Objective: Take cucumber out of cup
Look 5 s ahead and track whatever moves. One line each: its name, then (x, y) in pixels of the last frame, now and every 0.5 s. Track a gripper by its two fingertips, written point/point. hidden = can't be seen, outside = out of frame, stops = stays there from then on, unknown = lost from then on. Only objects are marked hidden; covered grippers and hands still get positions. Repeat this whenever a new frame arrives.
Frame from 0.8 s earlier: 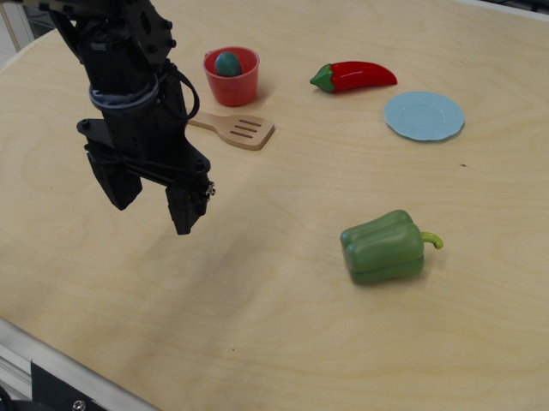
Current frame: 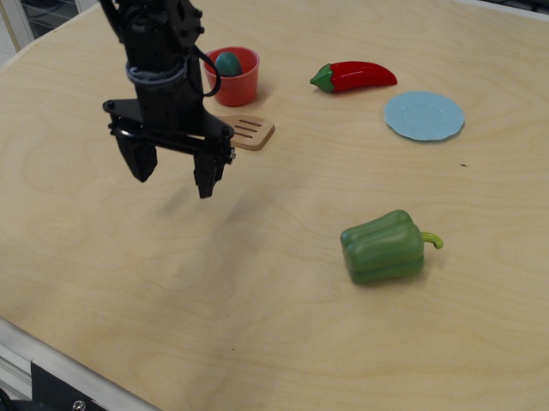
green toy cucumber: (229, 71) (229, 71) (229, 71) (229, 71) (229, 71) (224, 63) (220, 55) (216, 48) (232, 31) (245, 50) (251, 134)
black robot gripper: (142, 182)/(205, 198) (177, 97)/(236, 109) (199, 56)/(255, 63) (203, 62)/(252, 69) (208, 68)/(250, 74) (206, 59)/(243, 64) (205, 51)/(236, 55) (204, 43)/(230, 46) (219, 25)/(246, 29) (231, 45)/(260, 51) (236, 128)/(265, 136)

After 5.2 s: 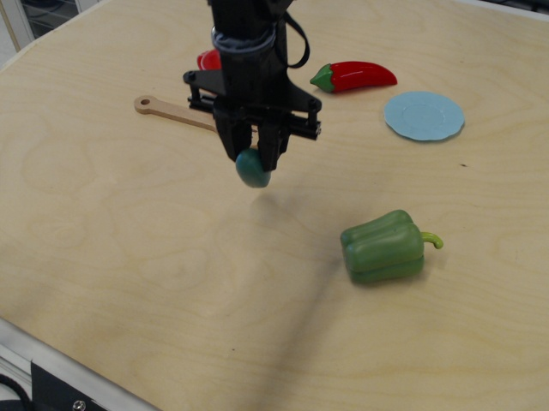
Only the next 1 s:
green toy cucumber: (253, 168) (239, 210) (250, 238)
black robot gripper: (238, 161)/(268, 170) (224, 199)/(251, 209) (215, 220)/(241, 230)

